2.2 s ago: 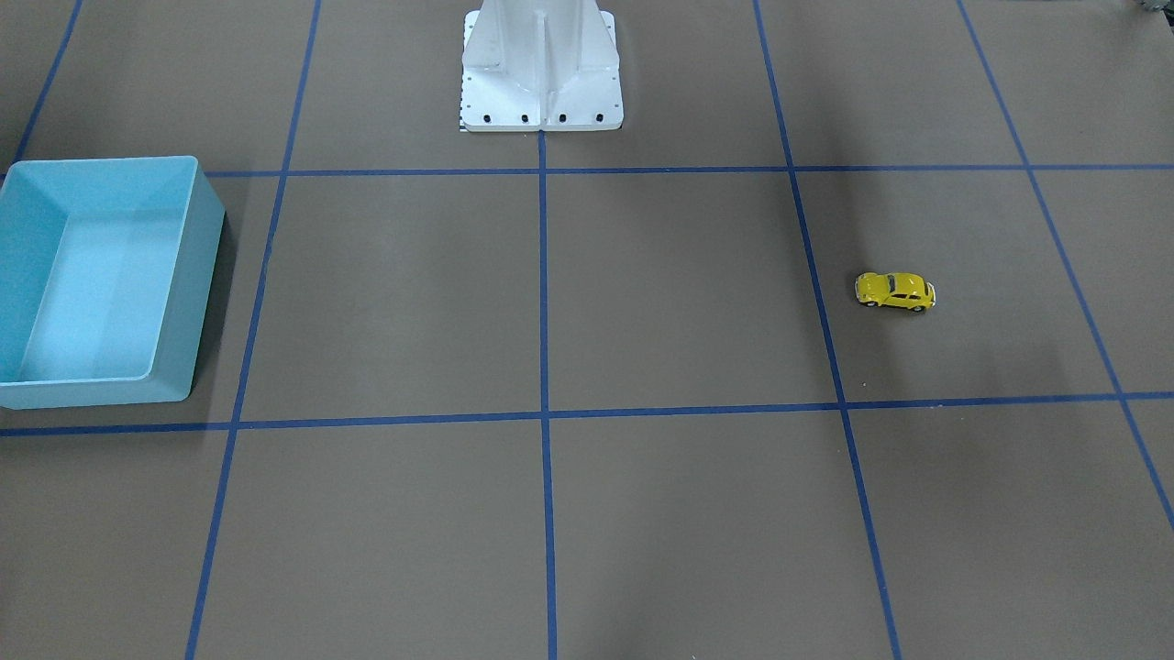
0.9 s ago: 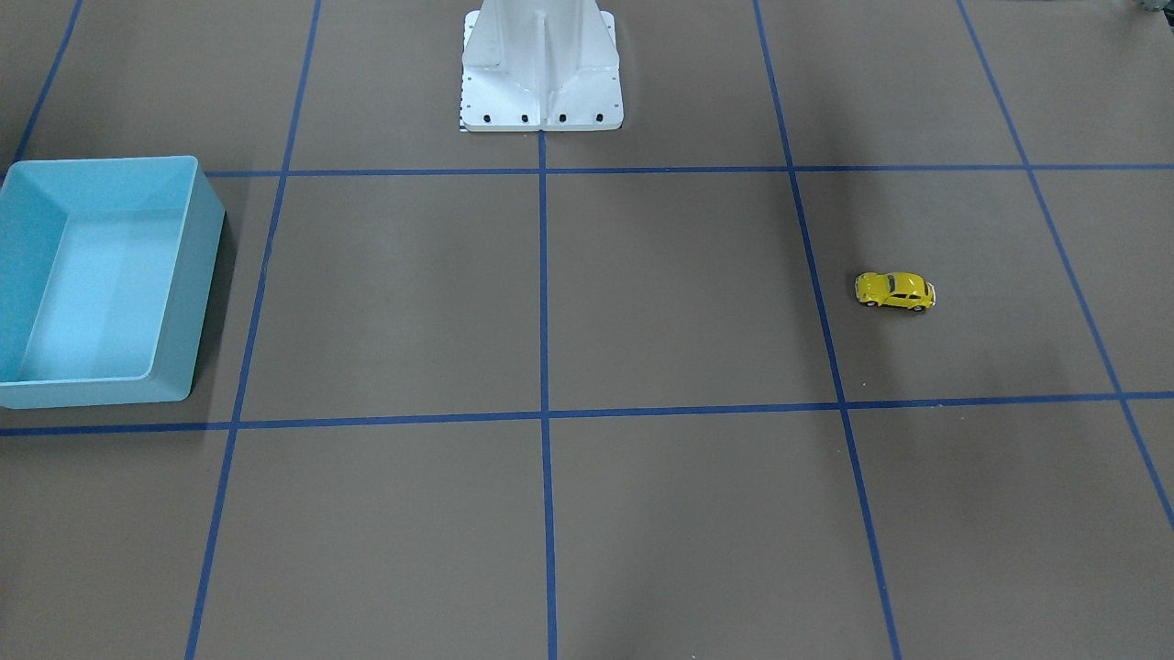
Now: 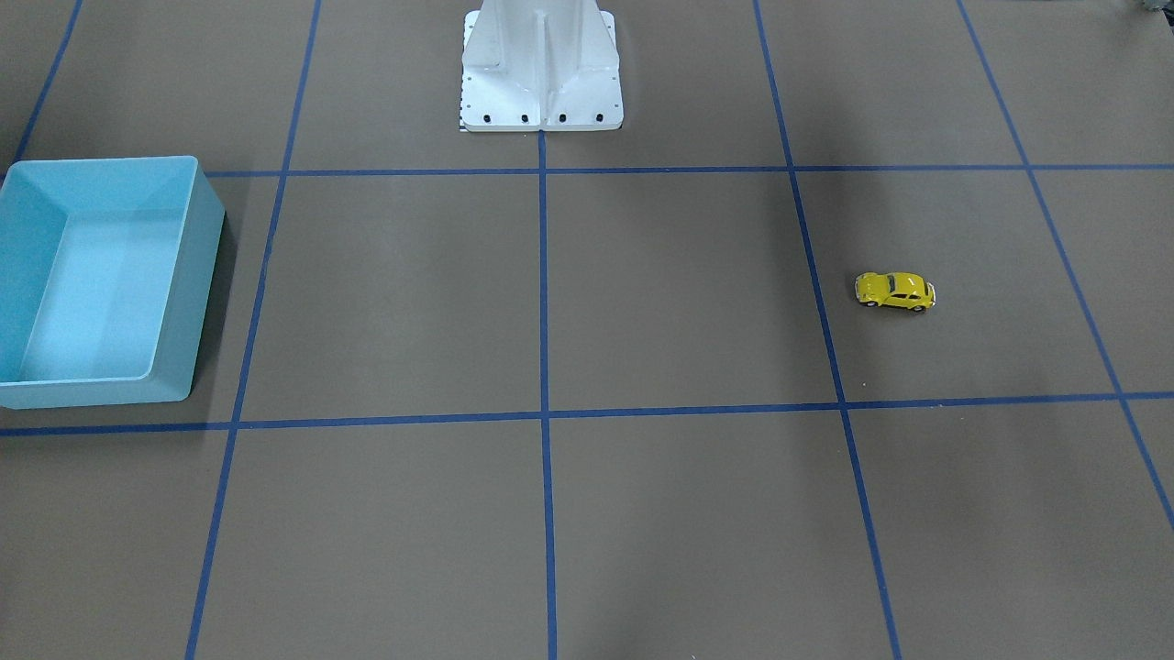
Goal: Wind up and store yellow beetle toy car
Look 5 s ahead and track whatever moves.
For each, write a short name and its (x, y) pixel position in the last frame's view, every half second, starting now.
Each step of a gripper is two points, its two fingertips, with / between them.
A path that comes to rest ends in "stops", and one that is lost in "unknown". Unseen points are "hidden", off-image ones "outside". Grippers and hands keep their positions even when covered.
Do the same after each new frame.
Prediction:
robot's left gripper: outside outside/(1144, 207) (1053, 225)/(984, 188) (983, 245)/(943, 190) (932, 256)/(908, 200) (920, 281)/(898, 226) (903, 296)/(885, 242) (898, 305)/(882, 252) (896, 313)/(880, 260) stops

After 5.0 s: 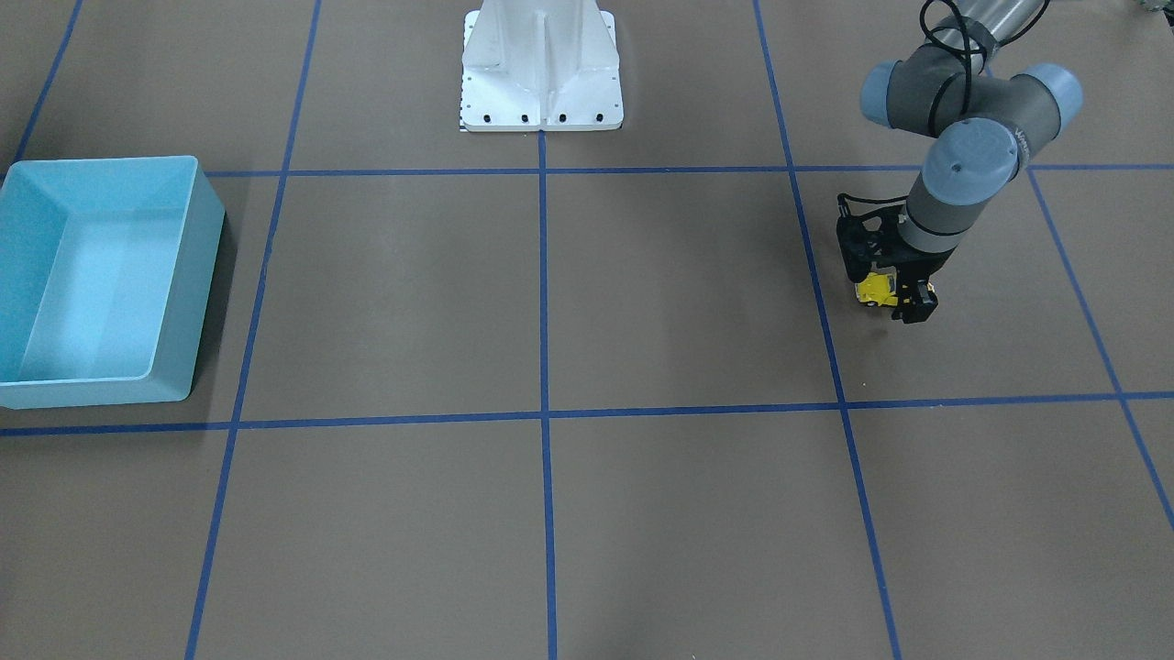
yellow beetle toy car: (895, 292) (891, 287) (887, 282) (882, 277) (876, 280) (870, 284) (866, 286) (868, 286) (870, 285) stops
robot's left gripper: (896, 317)/(882, 269) (885, 295)/(884, 292) (878, 282)/(878, 282) (873, 280)/(873, 280) (862, 291)/(862, 291) (856, 291)/(856, 291) (856, 290)/(856, 290) (858, 289)/(858, 289) (861, 288)/(861, 288) stops

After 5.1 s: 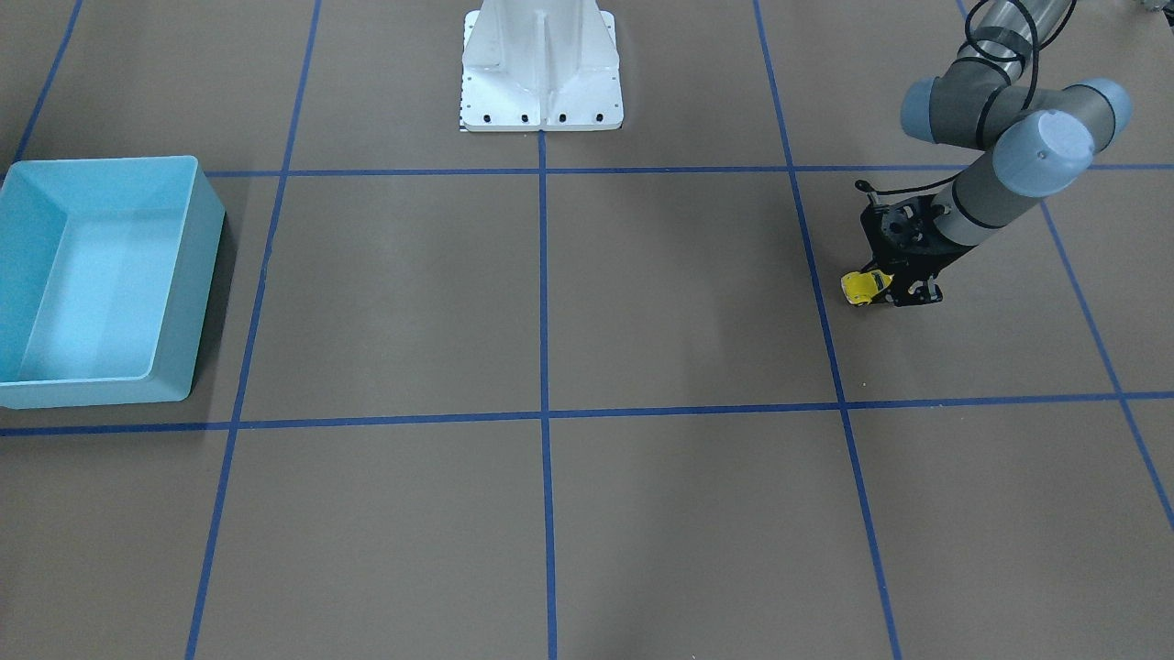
yellow beetle toy car: (879, 284) (882, 282) (890, 280) (897, 277) (906, 275) (915, 273) (919, 272) (872, 278) (825, 284) (705, 299) (564, 317)
robot's left gripper: (869, 288)/(869, 288) (872, 286)/(872, 286) (884, 283)/(884, 283) (893, 281)/(893, 281) (901, 283)/(901, 283) (910, 283)/(910, 283) (917, 276)/(917, 276) (924, 270)/(923, 269) (949, 288)/(928, 236) (950, 288)/(928, 235) (959, 287)/(931, 235)

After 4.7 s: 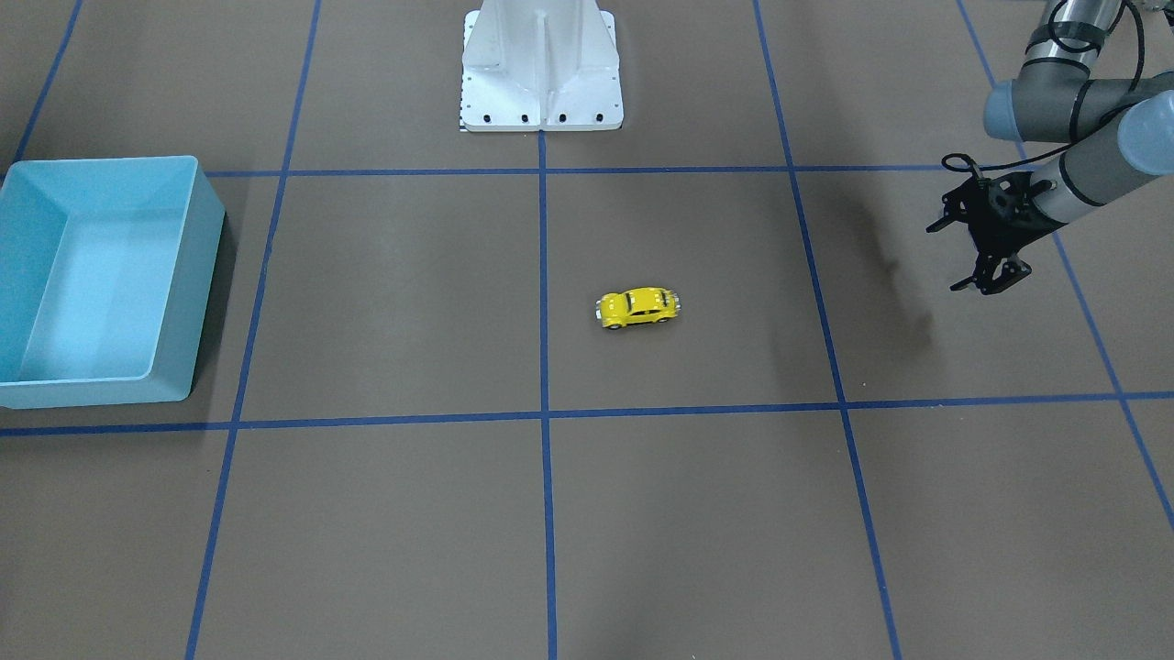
yellow beetle toy car: (637, 308) (510, 323) (464, 329) stops
robot's left gripper: (950, 287)/(928, 235) (975, 288)/(937, 238) (1052, 293)/(996, 256) (1151, 278)/(1086, 261) outside/(1172, 238) outside stops
robot's right gripper: outside outside outside outside outside (101, 335)/(20, 373) (201, 311)/(131, 356) (302, 292)/(243, 343) (428, 265)/(389, 320) (446, 288)/(421, 345) (464, 289)/(444, 344)

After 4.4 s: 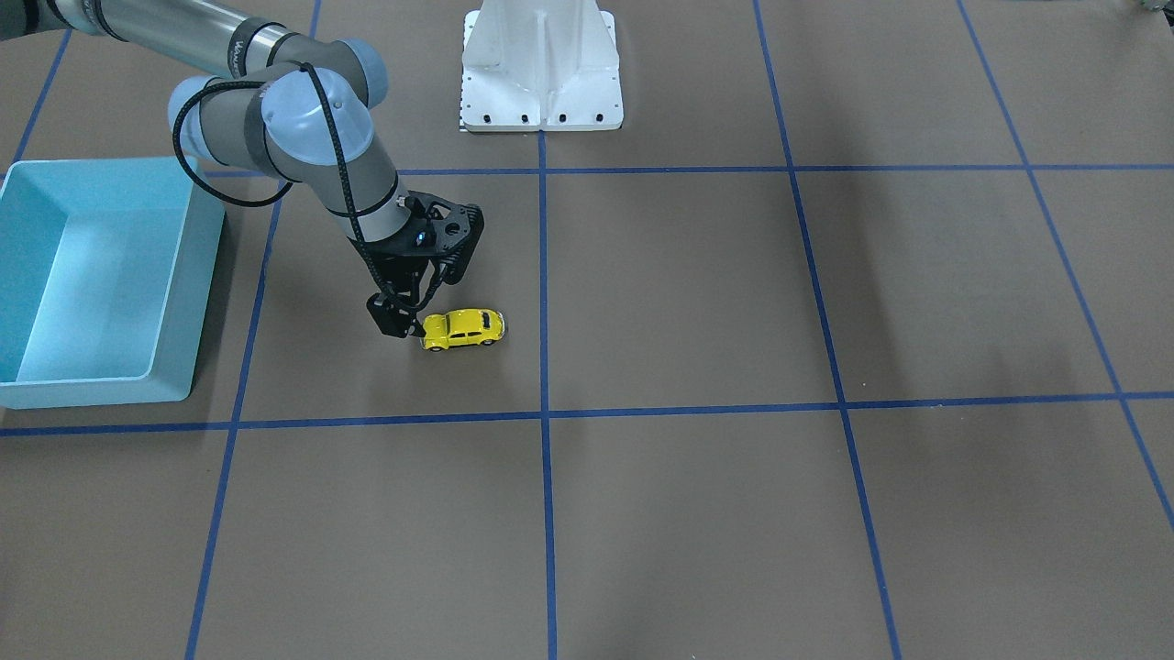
yellow beetle toy car: (462, 330) (462, 330) (462, 330) (462, 330) (462, 330) (466, 330) (388, 290) (278, 275) (163, 268) (64, 265) (94, 290)
robot's right gripper: (446, 286)/(420, 343) (462, 289)/(442, 344) (472, 290)/(456, 344) (468, 299)/(454, 352) (466, 311)/(452, 361) (466, 323)/(458, 350) (397, 281)/(385, 310) (200, 210)/(184, 240) (59, 190)/(45, 220) (68, 245)/(55, 273) (101, 268)/(89, 297)

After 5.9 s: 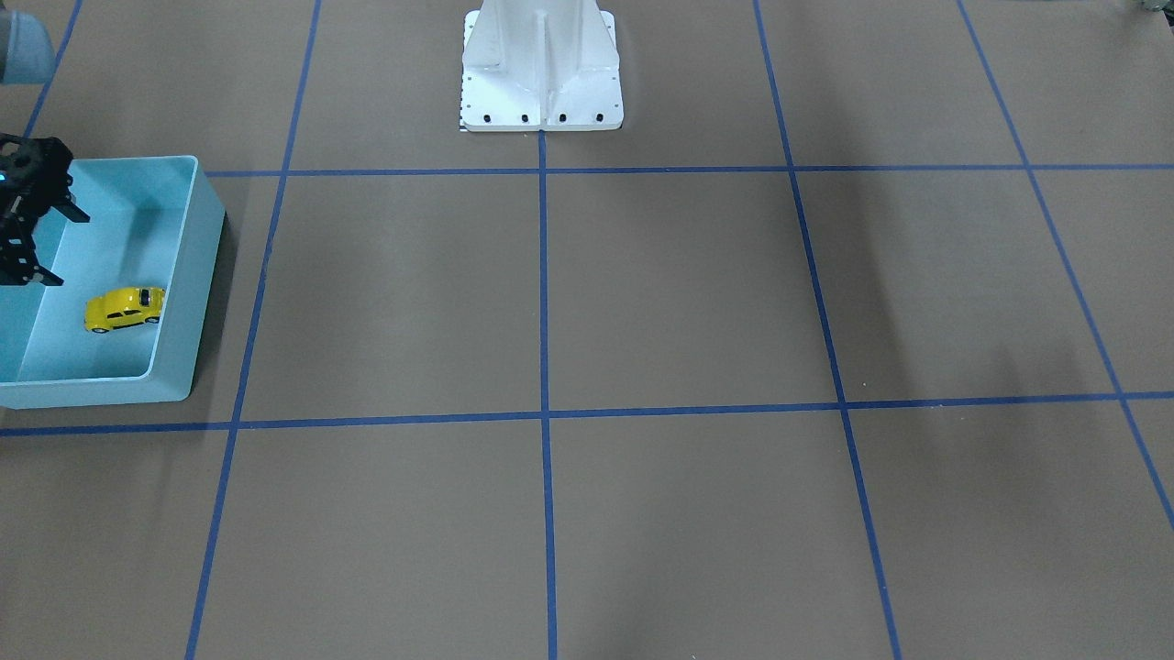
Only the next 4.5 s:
robot's right gripper: (89, 215)/(63, 273) outside outside outside outside outside outside outside outside outside

